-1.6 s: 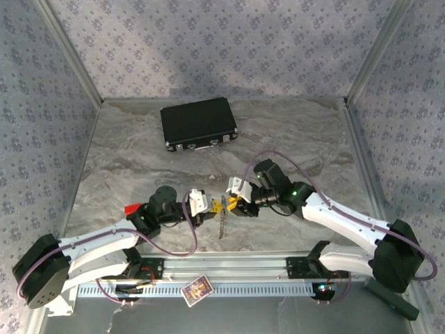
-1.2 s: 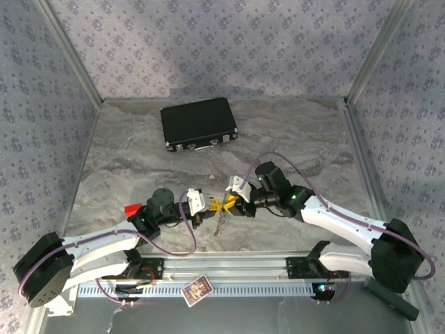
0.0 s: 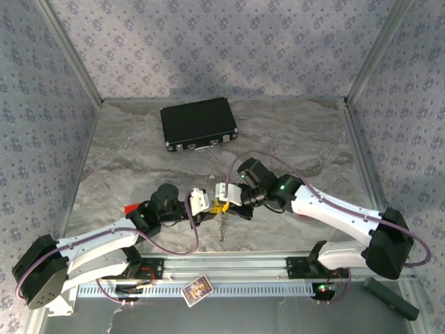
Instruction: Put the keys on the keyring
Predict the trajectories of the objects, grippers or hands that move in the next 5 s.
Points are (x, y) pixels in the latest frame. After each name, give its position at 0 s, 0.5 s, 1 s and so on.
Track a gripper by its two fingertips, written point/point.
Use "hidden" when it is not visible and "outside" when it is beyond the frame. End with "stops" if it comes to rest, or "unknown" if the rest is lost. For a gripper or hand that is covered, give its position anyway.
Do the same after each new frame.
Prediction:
robot's right gripper: (224, 209)/(224, 209) (230, 207)/(231, 201) (227, 208)/(228, 203) (227, 207)/(227, 207) (227, 208)/(227, 208) (226, 210)/(227, 204) (224, 206)/(224, 206) (226, 205)/(226, 205) (226, 208)/(226, 208) (227, 210)/(228, 204) (227, 210)/(228, 205)

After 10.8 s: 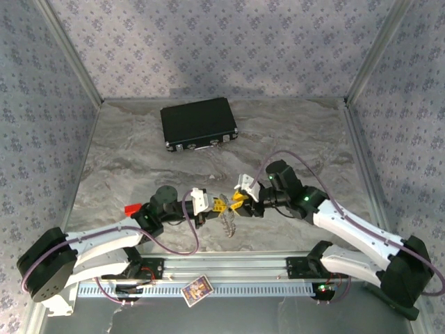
metal disc keyring with small rings: (227, 216) (225, 214) (223, 211) (221, 208) (219, 209) (220, 210) (220, 210) (220, 211) (228, 205) (212, 204) (197, 198)
key with green tag: (229, 209) (227, 208) (226, 205) (224, 201) (224, 199) (224, 198) (225, 198) (226, 197) hidden hidden hidden
robot's left gripper: (226, 206)/(226, 206) (222, 204)/(222, 204) (220, 200)/(220, 200) (219, 198)/(219, 198) (217, 198)/(217, 198) (217, 199)/(217, 199) (216, 199)/(216, 199) (217, 201)/(217, 201) (214, 194)/(217, 203) (171, 176)/(185, 184) (145, 172)/(161, 173)
robot's right gripper: (232, 207)/(233, 200) (232, 211)/(234, 201) (226, 209)/(229, 198) (223, 205)/(225, 196) (222, 204)/(224, 198) (221, 200)/(222, 198) (227, 199)/(227, 198) (230, 200)/(230, 199) (232, 193)/(232, 193) (222, 193)/(222, 193) (201, 186)/(201, 186)

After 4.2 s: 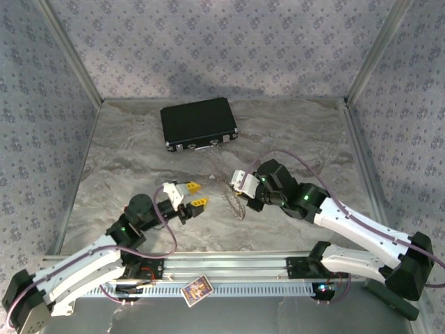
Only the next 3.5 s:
metal disc keyring with small rings: (233, 202) (197, 205) (197, 193) (207, 196) (210, 195) stops
robot's left gripper: (202, 187)/(208, 198) (156, 173)/(172, 177) (145, 173)/(161, 174) (146, 175)/(162, 176) (143, 174)/(163, 174) (124, 165)/(144, 163) (126, 167)/(145, 165) (122, 161)/(146, 158)
robot's right gripper: (238, 190)/(238, 190) (199, 192)/(199, 192) (216, 185)/(217, 184) (244, 193)/(244, 192) (253, 196)/(255, 188) (293, 166)/(308, 163) (296, 163)/(311, 162) (295, 160)/(318, 160)

